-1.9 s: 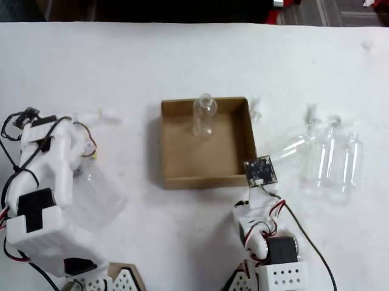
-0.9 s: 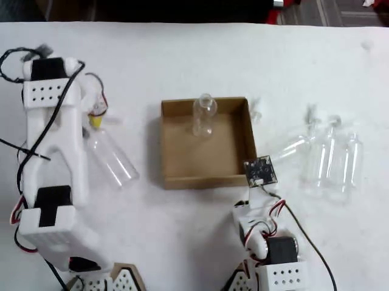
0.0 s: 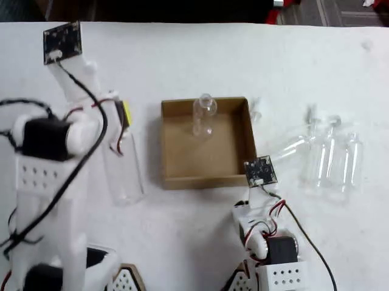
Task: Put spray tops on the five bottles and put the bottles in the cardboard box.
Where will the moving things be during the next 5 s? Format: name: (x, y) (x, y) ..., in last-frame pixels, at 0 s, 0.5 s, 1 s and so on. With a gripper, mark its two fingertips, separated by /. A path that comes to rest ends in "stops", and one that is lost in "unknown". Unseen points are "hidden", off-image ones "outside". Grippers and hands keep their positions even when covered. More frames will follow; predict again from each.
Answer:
clear plastic bottle: (122, 159) (130, 134) (152, 116) (165, 100) (170, 100) (173, 104) (176, 108) (179, 113) (179, 113) (178, 113) (175, 112)
left gripper: (110, 112)/(126, 107) (113, 90)/(125, 87) (146, 77)/(156, 78) (159, 65)/(169, 67) (164, 67)/(174, 68) (170, 72)/(179, 74) (175, 77)/(184, 79) (179, 84)/(187, 86) (178, 84)/(190, 87) (176, 81)/(204, 89) (169, 72)/(196, 77)

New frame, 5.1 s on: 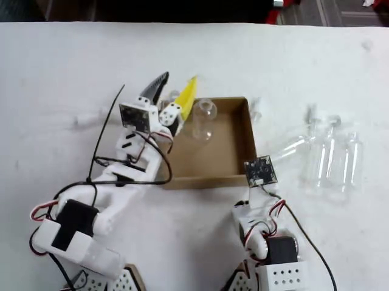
clear plastic bottle: (204, 119) (204, 119) (204, 119) (204, 119) (204, 119) (204, 119) (204, 119) (202, 118) (199, 116) (198, 115) (194, 113)
left gripper: (168, 72)/(196, 76) (153, 67)/(182, 70) (97, 80)/(128, 75) (95, 86)/(126, 84) (97, 88)/(128, 85) stops
right gripper: (241, 201)/(247, 201) (241, 198)/(247, 198) (241, 196)/(247, 196) (241, 187)/(248, 187) (256, 143)/(263, 142) (246, 118)/(253, 116) (239, 109)/(247, 107) (229, 115)/(237, 113) (219, 121)/(226, 119) (211, 127)/(218, 124) (199, 126)/(205, 123)

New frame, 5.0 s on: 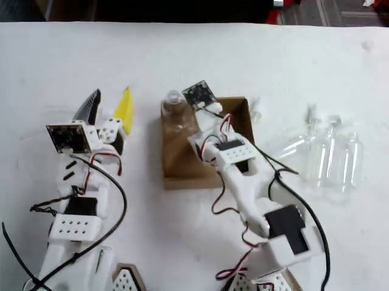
clear plastic bottle: (321, 160) (321, 160) (321, 160) (321, 160) (321, 160) (321, 160) (321, 159) (321, 159) (336, 135) (345, 109) (296, 110)
right gripper: (199, 126)/(205, 123) (202, 126)/(208, 124) (286, 109)/(294, 109) (330, 117)/(343, 121) (332, 120)/(349, 126) (322, 124)/(340, 130) (320, 126)/(336, 131) (320, 126)/(332, 130) (342, 100)/(354, 105) (353, 75)/(367, 80) (293, 73)/(309, 74)

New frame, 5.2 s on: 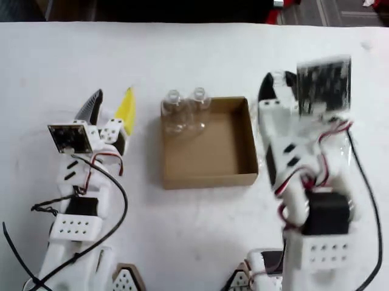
clear plastic bottle: (277, 110) (263, 97) (251, 96) (239, 102) (230, 107) (228, 106) (227, 108) (227, 108) (232, 113) stops
right gripper: (269, 73)/(286, 72) (258, 65)/(273, 64) (246, 68)/(260, 66) (235, 77)/(248, 75) (226, 83)/(238, 81) (223, 82)/(235, 80) (221, 82)/(233, 80) (222, 82)/(234, 80) (226, 81)/(247, 76) (229, 66)/(252, 61) (283, 87)/(308, 85)

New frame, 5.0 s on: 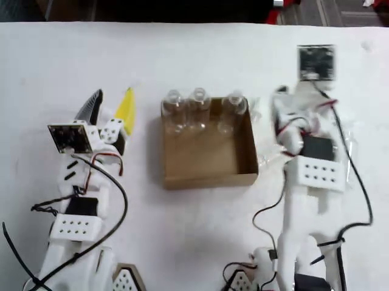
clear plastic bottle: (284, 147) (284, 147) (287, 145) (293, 146) (297, 149) (301, 151) (302, 150) (302, 149) (303, 123) (295, 106) (276, 121)
left gripper: (101, 89)/(130, 87) (101, 89)/(130, 87) (101, 89)/(130, 87) (103, 89)/(132, 88) (106, 89)/(136, 89) stops
right gripper: (283, 87)/(308, 85) (316, 110)/(339, 117) (310, 122)/(328, 132) (301, 122)/(320, 132) (296, 119)/(316, 126) (292, 117)/(313, 121) (294, 118)/(311, 121) (296, 118)/(309, 121) (302, 91)/(317, 94) (297, 78)/(314, 80) (270, 84)/(285, 84)

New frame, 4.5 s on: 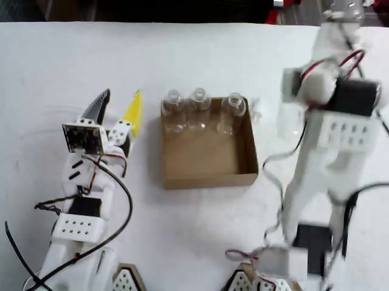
clear plastic bottle: (295, 106) (276, 121) (259, 122) (251, 120) (240, 140) (219, 163) (199, 152) (199, 152) (199, 152) hidden hidden
right gripper: (297, 78)/(314, 80) (270, 84)/(285, 84) (249, 84)/(262, 82) (241, 81)/(254, 79) (237, 84)/(247, 82) (231, 88)/(237, 87) (214, 104)/(222, 101) (208, 136)/(219, 131) (200, 159)/(213, 152) (193, 163)/(208, 155) (193, 165)/(208, 157)

